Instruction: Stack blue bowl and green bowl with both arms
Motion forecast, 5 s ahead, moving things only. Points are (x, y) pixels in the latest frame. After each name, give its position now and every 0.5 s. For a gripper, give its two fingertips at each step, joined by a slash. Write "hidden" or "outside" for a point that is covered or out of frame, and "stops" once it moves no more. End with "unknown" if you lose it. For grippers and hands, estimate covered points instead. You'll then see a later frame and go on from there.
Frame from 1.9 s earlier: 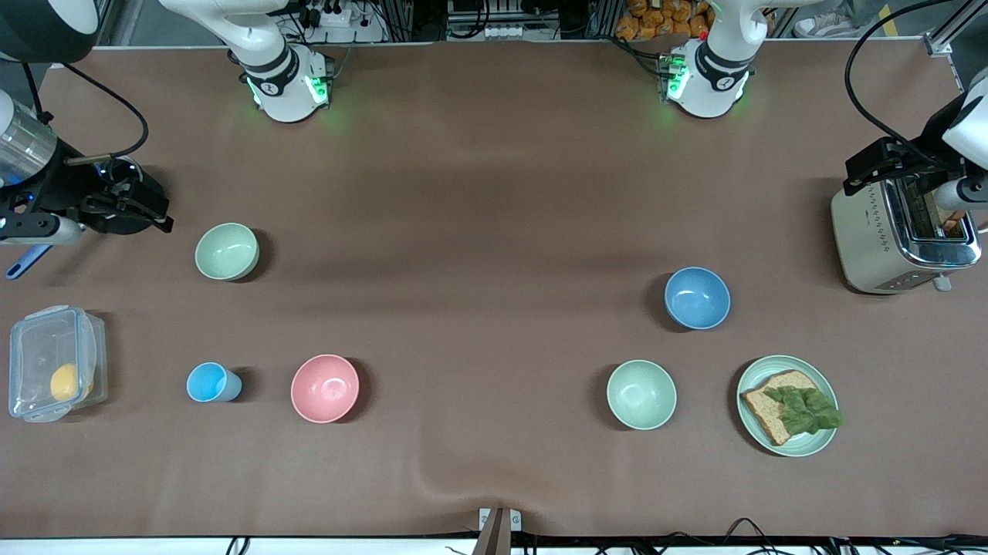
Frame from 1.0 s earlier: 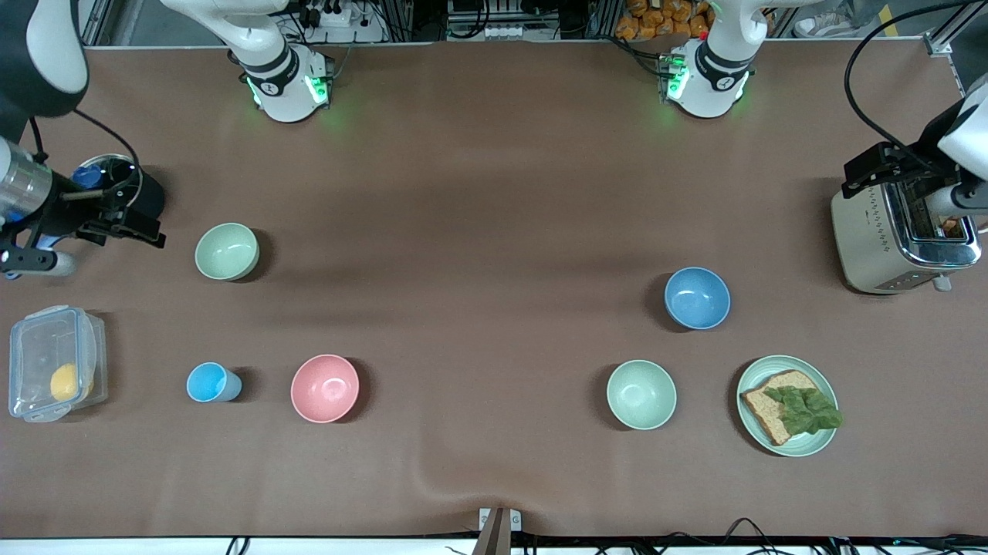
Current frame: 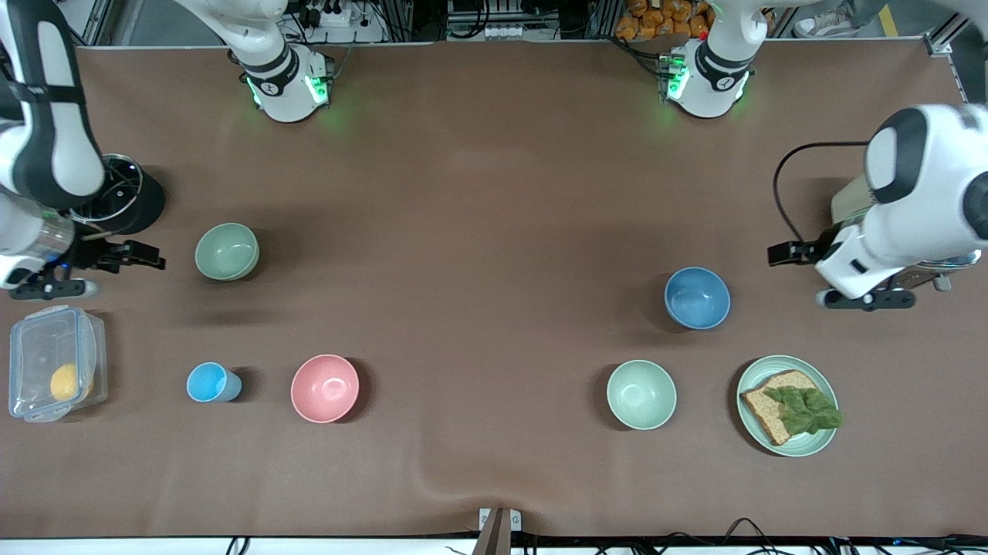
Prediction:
green bowl: (227, 251) (227, 251) (227, 252) (227, 256) (231, 260) (256, 264) (317, 264) (398, 258) (449, 242) (499, 226) (509, 221)
blue bowl: (696, 298) (696, 298) (696, 298) (696, 298) (696, 298) (697, 298) (702, 303) (707, 308) (670, 292) (634, 276) (616, 269)
robot's left gripper: (772, 263)/(821, 262) (740, 277)/(785, 277) (731, 276)/(774, 276) (721, 278)/(763, 279) (711, 287)/(751, 288) (712, 302)/(737, 303) (726, 306)/(728, 306) (741, 308)/(744, 308) (695, 284)/(697, 284) (660, 273)/(662, 272) (645, 266)/(647, 265)
robot's right gripper: (120, 269)/(162, 265) (152, 277)/(191, 270) (180, 271)/(210, 264) (196, 268)/(202, 267) (203, 269)/(205, 268) (229, 269)/(231, 269) (290, 266)/(292, 266) (380, 251)/(382, 252) (447, 233)/(449, 234) (474, 219)/(476, 219) (480, 215)/(489, 219)

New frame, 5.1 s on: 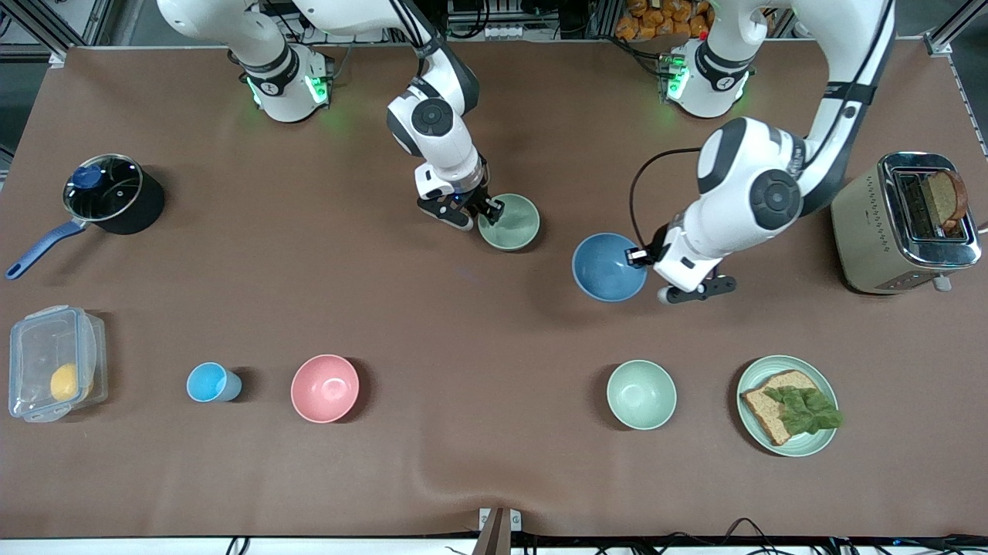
blue bowl: (610, 267) (579, 267) (542, 253) (528, 244) (516, 234) (509, 228) (512, 226) stops
robot's left gripper: (634, 264)/(637, 264) (604, 261)/(606, 261) (566, 248)/(568, 248) (542, 233)/(544, 233) (535, 227)/(537, 226) (533, 224)/(535, 223) (534, 220)/(543, 217) (549, 244)/(587, 227) (640, 295)/(682, 272) (725, 304)/(772, 282) (784, 263)/(841, 249)
robot's right gripper: (476, 215)/(493, 222) (466, 215)/(496, 236) (464, 223)/(479, 257) (478, 218)/(490, 252) (477, 219)/(489, 252) (476, 219)/(488, 253) (477, 218)/(489, 252) (475, 220)/(487, 254) (415, 227)/(431, 262) (302, 214)/(327, 251) (242, 225)/(273, 257)

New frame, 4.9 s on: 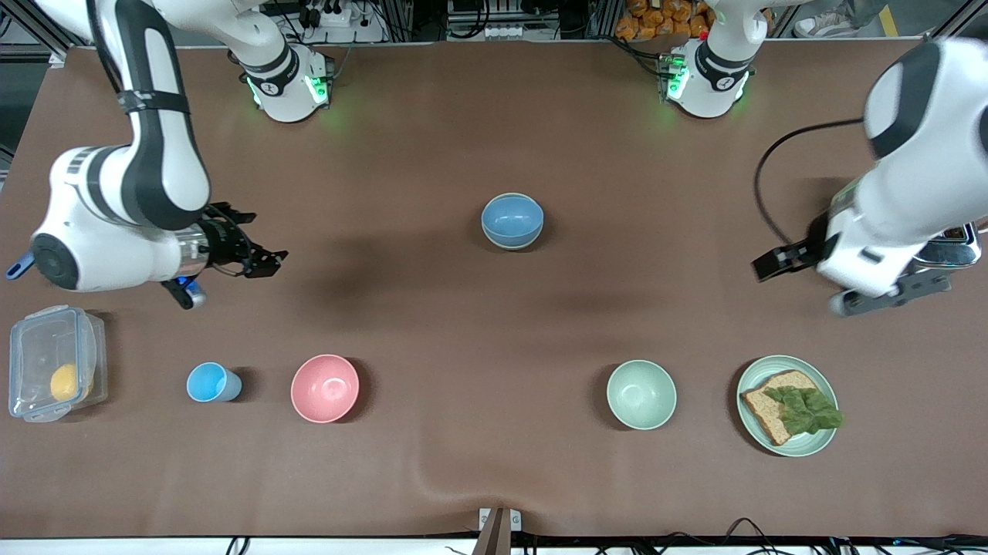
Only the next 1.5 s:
robot's left gripper: (759, 277)/(814, 262) (814, 212)/(877, 201) (794, 202)/(859, 196) (793, 198)/(860, 196)
robot's right gripper: (256, 218)/(285, 253) (209, 240)/(244, 267) (196, 241)/(242, 259) (164, 219)/(215, 231)

